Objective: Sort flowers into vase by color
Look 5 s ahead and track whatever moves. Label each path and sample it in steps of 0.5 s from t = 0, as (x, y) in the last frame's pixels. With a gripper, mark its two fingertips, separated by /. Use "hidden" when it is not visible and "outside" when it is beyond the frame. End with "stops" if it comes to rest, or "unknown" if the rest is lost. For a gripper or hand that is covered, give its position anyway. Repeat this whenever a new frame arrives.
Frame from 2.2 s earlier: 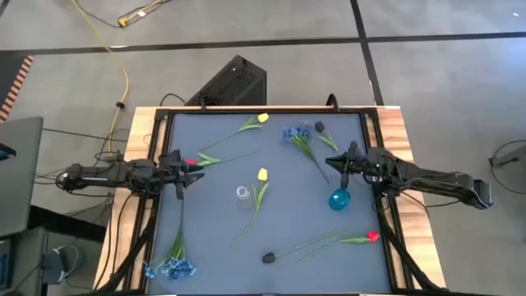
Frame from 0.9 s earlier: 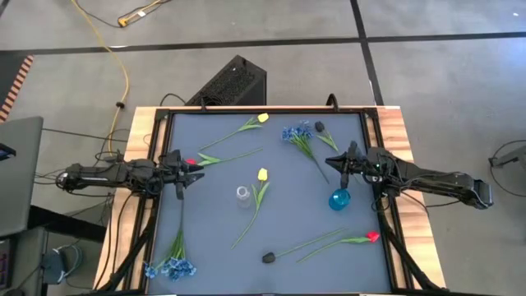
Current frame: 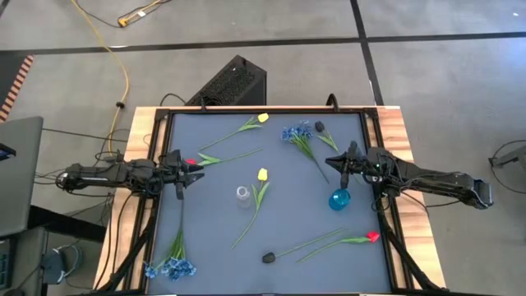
black tulip with leaves: (337, 151) (337, 151) (337, 151) (337, 151) (337, 151) (337, 151) (338, 147) (338, 136) (337, 143) (344, 153) (347, 155)
robot's left gripper: (204, 169)/(205, 175) (204, 168)/(205, 174) (202, 160)/(204, 165) (200, 144)/(203, 149) (208, 143)/(211, 148) stops
robot's right gripper: (325, 162)/(325, 160) (325, 161)/(325, 159) (324, 156)/(324, 155) (328, 144)/(330, 142) (331, 150)/(338, 145) (335, 157)/(341, 152) (342, 152)/(342, 152) (336, 137)/(337, 136) (331, 150)/(332, 150) (344, 161)/(344, 160) (344, 166)/(345, 165)

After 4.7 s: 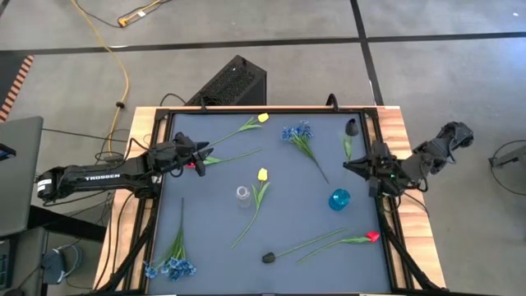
black tulip with leaves: (348, 155) (346, 155) (339, 165) stops
black tulip with bare stem: (302, 246) (302, 246) (302, 246) (302, 246) (302, 246) (302, 246) (302, 246) (302, 246) (305, 243) (316, 216) (327, 191)
red tulip: (340, 244) (340, 244) (340, 244) (340, 244) (340, 244) (340, 244) (340, 244) (340, 244) (341, 247) (347, 259) (348, 261)
robot's right gripper: (343, 165)/(343, 165) (343, 166)/(343, 166) (340, 177)/(340, 174) (344, 187)/(345, 180) (333, 202)/(333, 194) (320, 233)/(320, 225) (311, 249)/(310, 238) (308, 252)/(308, 242) (311, 248)/(311, 247) (315, 219)/(315, 219) (330, 189)/(330, 189)

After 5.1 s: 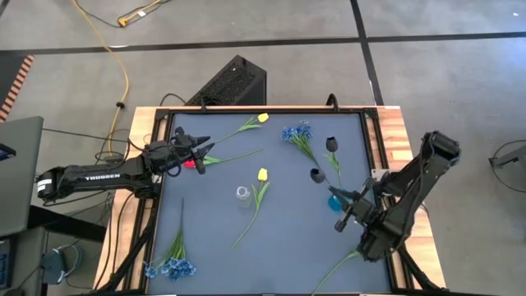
black tulip with bare stem: (329, 187) (329, 188) (331, 186) (338, 185) (342, 184) stops
robot's right gripper: (329, 188)/(329, 188) (331, 190)/(331, 190) (332, 187)/(332, 187) (335, 193)/(336, 191) (345, 192)/(347, 190) (353, 194)/(361, 186) (354, 161)/(362, 157) (353, 133)/(360, 131) (335, 120)/(344, 116) (318, 140)/(327, 135) (312, 150)/(319, 145)

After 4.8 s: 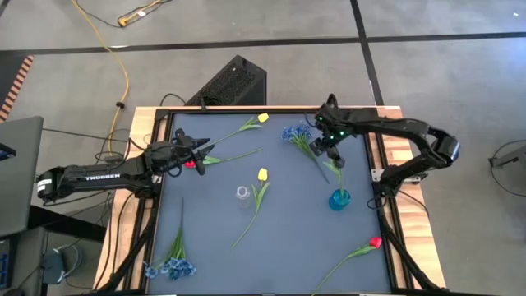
blue flower bunch: (304, 148) (304, 148) (305, 147) (305, 145) (326, 132) (358, 120) (365, 123) (357, 133) (358, 144) (355, 154) (354, 165)
robot's right gripper: (315, 148)/(323, 143) (309, 152)/(316, 146) (306, 158)/(312, 151) (308, 155)/(311, 153) (330, 140)/(332, 139) (359, 132)/(361, 132) (349, 137)/(349, 136) (351, 143)/(351, 142) (352, 159)/(352, 157) (348, 171)/(348, 169) (350, 171)/(351, 170)

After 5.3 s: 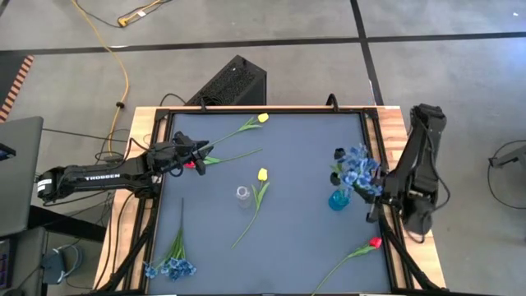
blue flower bunch: (354, 174) (352, 176) (351, 177) (347, 184) (342, 190) (339, 196) (341, 198) stops
robot's left gripper: (209, 142)/(213, 147) (209, 142)/(213, 147) (209, 142)/(213, 147) (209, 142)/(213, 147) (209, 142)/(213, 147) (209, 142)/(213, 147) (213, 148)/(216, 153) (199, 161)/(203, 166) (189, 204)/(188, 212) (181, 217)/(176, 223) (178, 225)/(172, 230)
robot's right gripper: (349, 184)/(349, 182) (345, 181)/(345, 179) (344, 182)/(345, 180) (340, 192)/(341, 188) (338, 196)/(341, 187) (342, 202)/(342, 192) (355, 198)/(356, 192) (356, 200)/(356, 194) (359, 210)/(358, 202) (362, 213)/(361, 205) (365, 216)/(363, 208)

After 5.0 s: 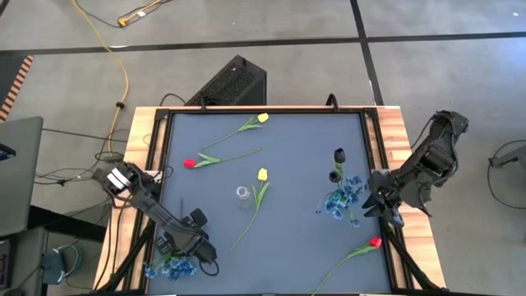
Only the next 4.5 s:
blue flower bunch: (174, 247) (173, 247) (210, 248) (236, 225) (249, 164) (276, 98) (308, 80) (332, 89) (332, 90) (332, 95)
robot's left gripper: (178, 225)/(172, 230) (180, 227)/(176, 230) (206, 227)/(206, 227) (242, 235)/(242, 235) (260, 151)/(260, 151) (289, 104)/(289, 104) (322, 94)/(322, 94) (340, 106)/(340, 106) (340, 110)/(340, 110) (341, 117)/(341, 117)
robot's right gripper: (365, 216)/(363, 208) (365, 216)/(363, 208) (365, 216)/(363, 208) (373, 223)/(372, 217) (384, 216)/(380, 209) (383, 143)/(381, 132) (389, 114)/(386, 105) (372, 107)/(370, 99) (378, 132)/(377, 124) (360, 146)/(363, 138)

